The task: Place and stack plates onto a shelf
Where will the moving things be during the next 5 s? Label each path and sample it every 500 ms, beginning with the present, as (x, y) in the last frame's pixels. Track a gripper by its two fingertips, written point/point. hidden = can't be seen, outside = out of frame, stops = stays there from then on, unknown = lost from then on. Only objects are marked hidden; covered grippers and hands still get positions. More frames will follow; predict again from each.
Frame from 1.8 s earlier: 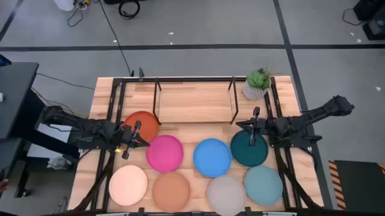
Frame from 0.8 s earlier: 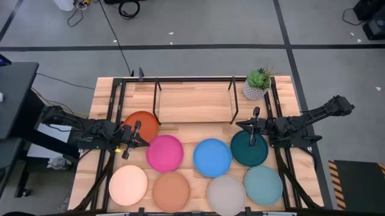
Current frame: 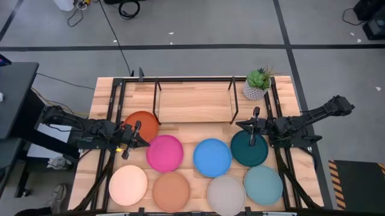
robot's left gripper: (150, 146)/(150, 146) (150, 145)/(150, 145) (150, 145)/(150, 145) (150, 145)/(150, 145) (150, 145)/(150, 145) (149, 144)/(149, 144) (147, 141)/(147, 141) (145, 138)/(145, 139) (147, 131)/(147, 132) (145, 111)/(145, 111) (144, 110)/(144, 110)
robot's right gripper: (235, 123)/(235, 123) (235, 123)/(235, 123) (235, 123)/(235, 123) (235, 123)/(235, 123) (235, 123)/(235, 123) (236, 123)/(236, 122) (237, 132)/(237, 132) (228, 144)/(228, 144) (223, 155)/(223, 152) (227, 167)/(224, 159) (232, 168)/(228, 162)

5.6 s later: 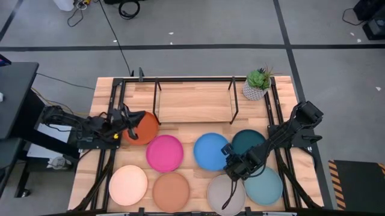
blue plate: (212, 152) (211, 150) (211, 150) (211, 150) (210, 150) (210, 148) (210, 146) (210, 140) (209, 127) (211, 115) (213, 108)
robot's left gripper: (146, 112)/(146, 113) (146, 112)/(148, 117) (149, 119)/(150, 123) stops
robot's right gripper: (228, 163)/(227, 162) (226, 159)/(225, 158) (226, 161)/(225, 159) (228, 166)/(225, 161) (225, 162)/(223, 160) (224, 162)/(224, 161) (224, 160)/(224, 160) (222, 156)/(222, 156) (219, 142)/(219, 142) (217, 131)/(217, 131) (216, 124)/(216, 124)

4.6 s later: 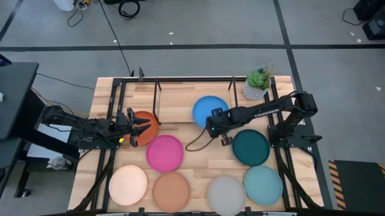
magenta plate: (165, 154) (165, 154) (165, 154) (165, 154) (165, 154) (165, 154) (165, 154) (166, 148) (168, 145) (175, 137) (182, 130)
robot's right gripper: (217, 129)/(217, 129) (216, 124)/(216, 124) (216, 124)/(215, 121) (203, 143)/(201, 139) (193, 151)/(189, 144) (186, 156)/(181, 151) (185, 155)/(182, 153) (184, 154)/(184, 154) (185, 155)/(185, 155) (185, 152)/(185, 152) (196, 143)/(196, 143)

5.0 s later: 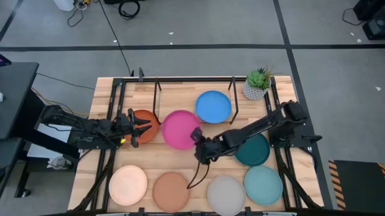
magenta plate: (182, 130) (200, 113) (210, 105) stops
dark teal plate: (251, 148) (251, 148) (251, 148) (251, 148) (251, 148) (251, 148) (251, 148) (251, 148) (241, 138) (230, 140) (222, 127)
robot's right gripper: (196, 143)/(196, 143) (209, 125)/(209, 125) (211, 120)/(211, 120) (213, 123)/(213, 122) (212, 123)/(212, 121) (216, 143)/(216, 141) (232, 155)/(233, 151) (234, 158)/(236, 153) (237, 155)/(237, 155) (229, 163)/(229, 163) (215, 161)/(215, 161)

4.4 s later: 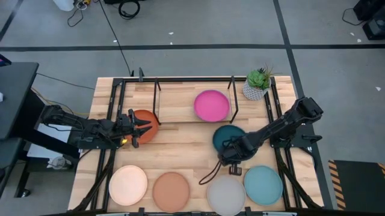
dark teal plate: (231, 142) (224, 129) (216, 116) (209, 103) (211, 105) stops
robot's left gripper: (152, 122)/(152, 127) (152, 122)/(152, 127) (152, 122)/(152, 127) (152, 122)/(152, 127) (152, 122)/(152, 127) (152, 122)/(152, 127) (151, 122)/(152, 126) (152, 135)/(152, 140) (156, 143)/(155, 148) (160, 154)/(160, 158) (167, 170)/(168, 173)
robot's right gripper: (231, 160)/(231, 160) (217, 163)/(217, 163) (210, 144)/(210, 144) (213, 121)/(213, 121) (214, 122)/(213, 120) (210, 124)/(210, 122) (212, 123)/(211, 120) (206, 130)/(205, 128) (205, 138)/(204, 135) (205, 146)/(204, 143) (208, 143)/(207, 140)

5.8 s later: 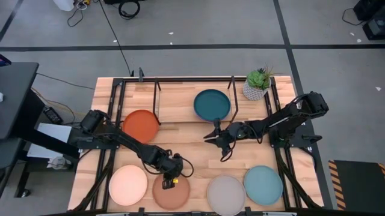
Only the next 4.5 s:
tan terracotta plate: (171, 190) (171, 189) (171, 189) (171, 189) (173, 187) (175, 156) (176, 127) (177, 106) stops
robot's left gripper: (173, 172)/(174, 176) (176, 172)/(176, 173) (174, 166)/(175, 171) (175, 169)/(175, 170) (176, 168)/(176, 168) (179, 136)/(179, 136) (180, 106)/(180, 106) (172, 87)/(173, 87) (171, 87)/(171, 89) (181, 93)/(182, 97)

